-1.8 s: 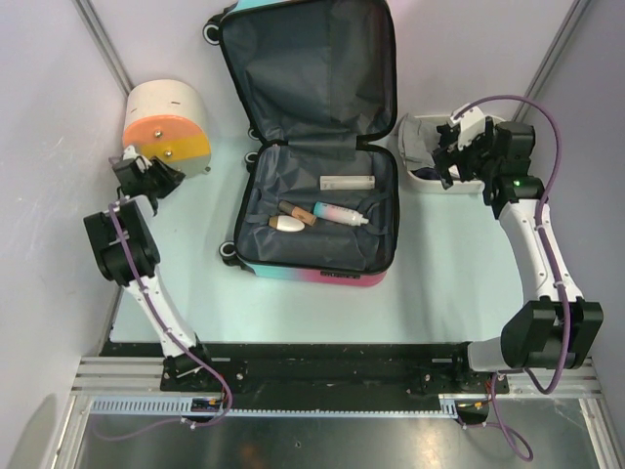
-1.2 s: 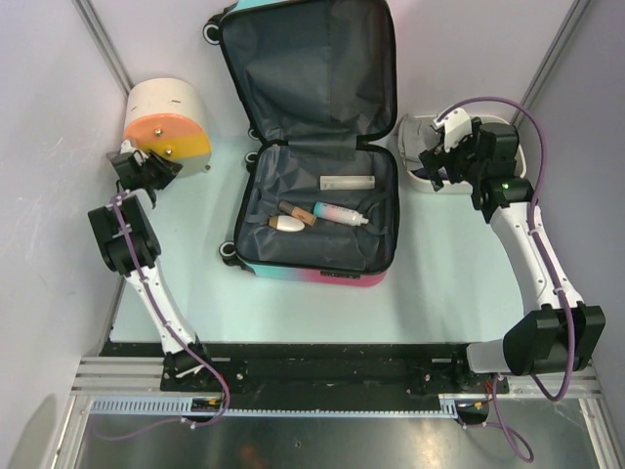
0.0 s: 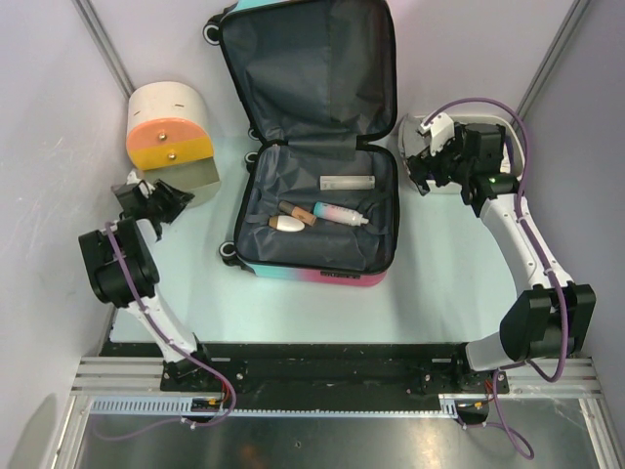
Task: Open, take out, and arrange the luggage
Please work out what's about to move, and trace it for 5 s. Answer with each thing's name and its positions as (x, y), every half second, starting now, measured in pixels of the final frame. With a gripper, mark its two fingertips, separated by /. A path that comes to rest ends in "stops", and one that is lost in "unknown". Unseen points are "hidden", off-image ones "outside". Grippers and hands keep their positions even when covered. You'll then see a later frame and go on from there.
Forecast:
pink and blue spray bottle: (340, 214) (340, 214) (340, 214) (337, 215) (332, 211) (318, 199) (308, 221) (307, 232) hidden hidden hidden
robot's left gripper: (184, 204)/(192, 195) (169, 195)/(188, 182) (183, 199)/(209, 197) (192, 205)/(218, 203) (185, 174)/(215, 178) (267, 183)/(280, 219) (302, 210)/(301, 238) (303, 224)/(301, 241) (234, 189)/(239, 205) (181, 165)/(189, 178) (178, 166)/(185, 179)
robot's right gripper: (411, 176)/(439, 154) (377, 197)/(396, 172) (345, 212)/(357, 190) (342, 230)/(349, 212) (339, 223)/(344, 213) (323, 211)/(328, 205) (311, 236)/(314, 232) (307, 244)/(310, 241) (343, 185)/(357, 179) (346, 189)/(361, 182) (349, 191)/(364, 182)

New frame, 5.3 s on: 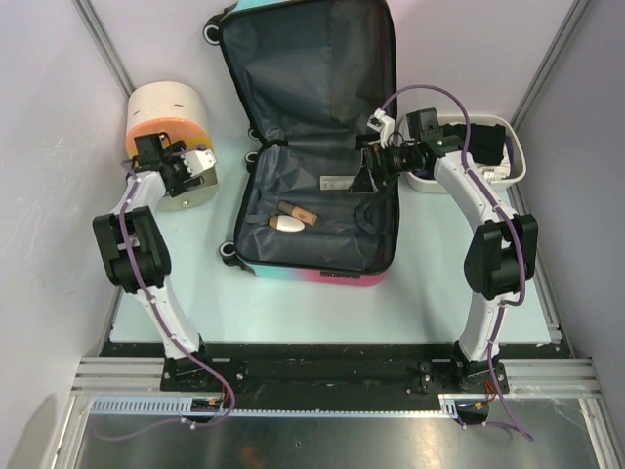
grey-green drawer: (181, 185) (181, 183) (180, 180) (177, 173) (175, 165) stops
robot's left gripper: (171, 161)/(183, 184) (173, 168)/(178, 173) (182, 210)/(183, 210) (171, 179)/(173, 180) (167, 167)/(171, 168) (155, 163)/(181, 174) (136, 160)/(163, 155) (156, 163)/(169, 156) (162, 157)/(172, 150) (167, 153)/(173, 149) (170, 160)/(173, 157)
robot's right gripper: (349, 191)/(364, 182) (348, 193)/(363, 184) (349, 195)/(364, 186) (351, 198)/(367, 189) (354, 203)/(371, 193) (357, 203)/(374, 191) (358, 203)/(375, 190) (362, 208)/(379, 195) (367, 209)/(385, 196) (366, 206)/(385, 191) (365, 205)/(384, 191)

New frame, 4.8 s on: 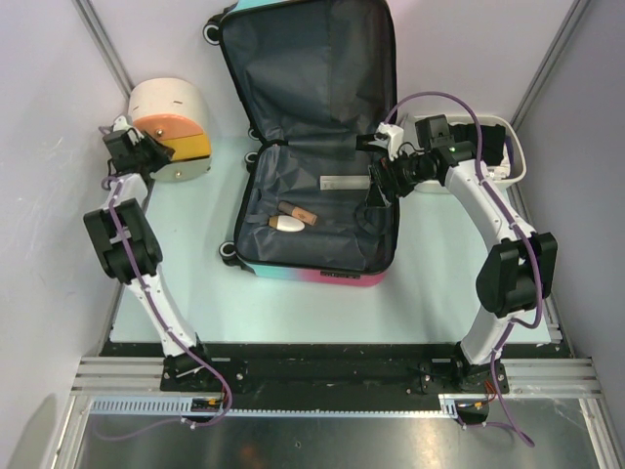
yellow drawer: (169, 149) (172, 163) stops
robot's left gripper: (169, 154)/(172, 151) (173, 177)/(177, 174) (166, 175)/(192, 168) (270, 181)/(281, 210) (296, 195)/(297, 218) (310, 203)/(308, 221) (310, 202)/(310, 203) (283, 149)/(287, 165) (311, 199)/(312, 214) (309, 205)/(310, 217) (309, 209)/(310, 221)
robot's right gripper: (365, 205)/(384, 190) (365, 205)/(384, 191) (363, 204)/(382, 190) (365, 201)/(385, 189) (384, 201)/(406, 191) (389, 199)/(412, 190) (389, 200)/(412, 190) (386, 201)/(408, 192) (389, 202)/(411, 193) (393, 200)/(415, 192) (394, 202)/(417, 194)

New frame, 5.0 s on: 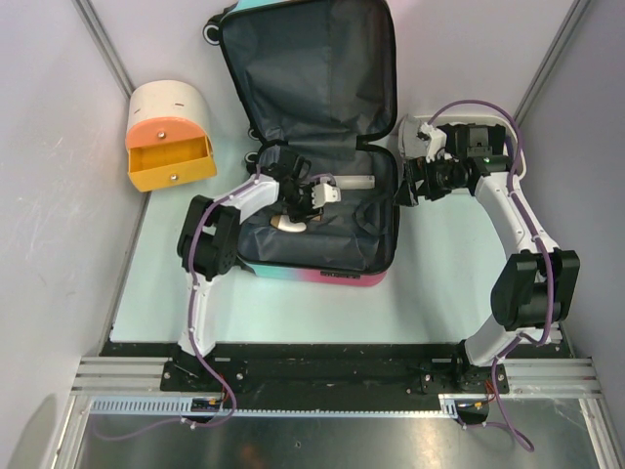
tan foundation bottle: (304, 214) (303, 215) hidden hidden hidden hidden (164, 148) (164, 148) (164, 148) (164, 148) hidden
long pale cosmetic box: (347, 183) (347, 183) (347, 183) (347, 183) (347, 183) (347, 183) (347, 183) (346, 180) (335, 173) (256, 142) hidden
robot's left gripper: (309, 210)/(310, 222) (309, 213)/(309, 219) (275, 156)/(277, 164) (177, 146)/(183, 152) (170, 131)/(185, 151) (268, 127)/(276, 144) (341, 176)/(345, 193) (342, 170)/(345, 185) (341, 186)/(341, 187) (253, 149)/(254, 152) (163, 153)/(164, 155)

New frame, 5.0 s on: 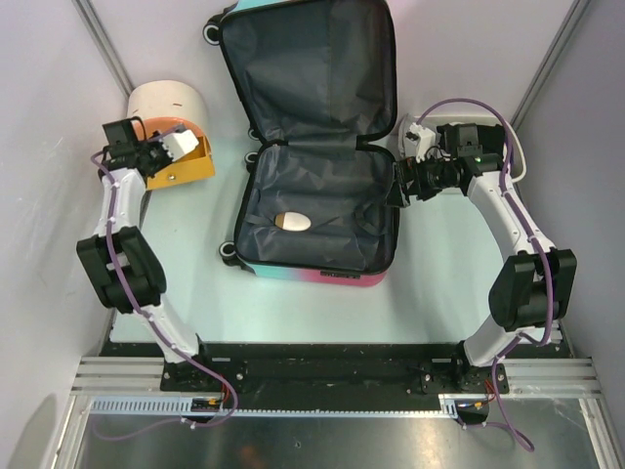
white oval bottle with gold cap: (293, 222) (293, 222) (293, 222) (293, 222) (294, 217) (296, 208) (294, 209) (290, 216) stops
robot's left gripper: (162, 153)/(163, 155) (156, 135)/(169, 156) (249, 159)/(263, 181) (286, 203)/(297, 223) (290, 213)/(298, 228) (289, 205)/(296, 220) (287, 199)/(294, 212) (223, 142)/(240, 146) (146, 129)/(161, 123) (152, 143)/(162, 137) (156, 141)/(165, 137)

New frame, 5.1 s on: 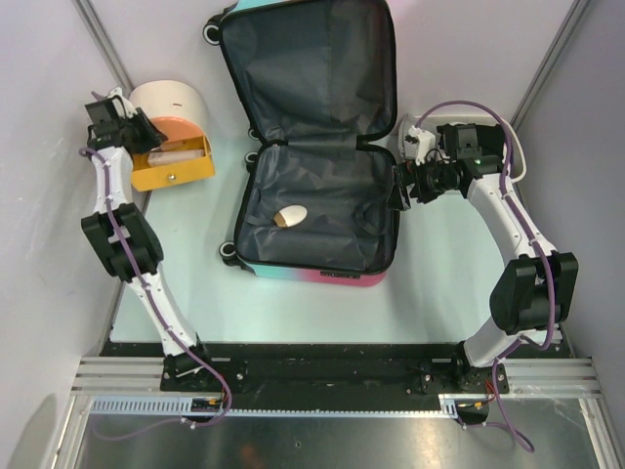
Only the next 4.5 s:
robot's left gripper: (160, 141)/(165, 138) (168, 153)/(168, 153) (157, 144)/(166, 138) (158, 138)/(166, 133) (156, 131)/(163, 127) (157, 134)/(163, 130) (162, 137)/(162, 137) (161, 159)/(170, 153) (170, 142)/(193, 138) (279, 199)/(296, 218)

